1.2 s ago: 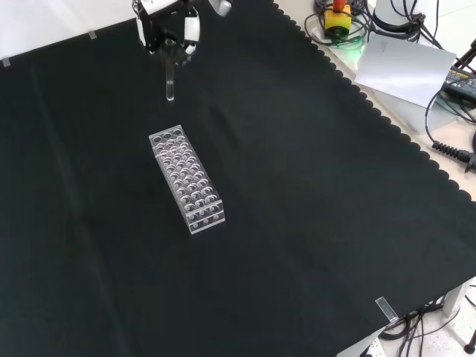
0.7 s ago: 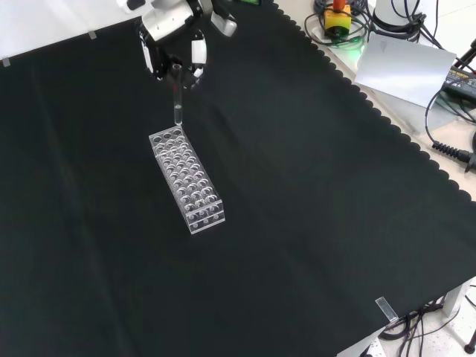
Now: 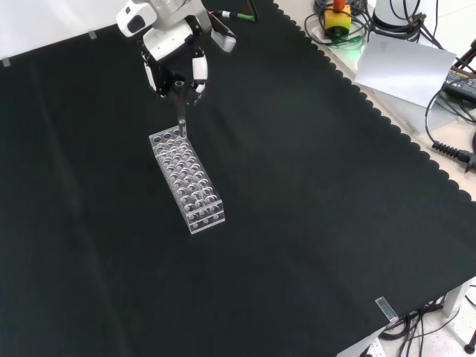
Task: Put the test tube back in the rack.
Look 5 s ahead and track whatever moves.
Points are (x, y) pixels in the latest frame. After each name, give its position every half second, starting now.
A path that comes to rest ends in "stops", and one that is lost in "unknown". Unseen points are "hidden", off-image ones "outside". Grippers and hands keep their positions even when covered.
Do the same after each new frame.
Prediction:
clear test tube: (181, 111) (181, 115) (183, 117) (184, 122) (184, 127) (184, 131) (185, 134) (186, 137) (188, 141) (185, 144) (183, 145)
robot's hand: (188, 93) (187, 98) (188, 100) (187, 113) (187, 119) (188, 122) (188, 125) (189, 129) (194, 137) (196, 138) (188, 131)

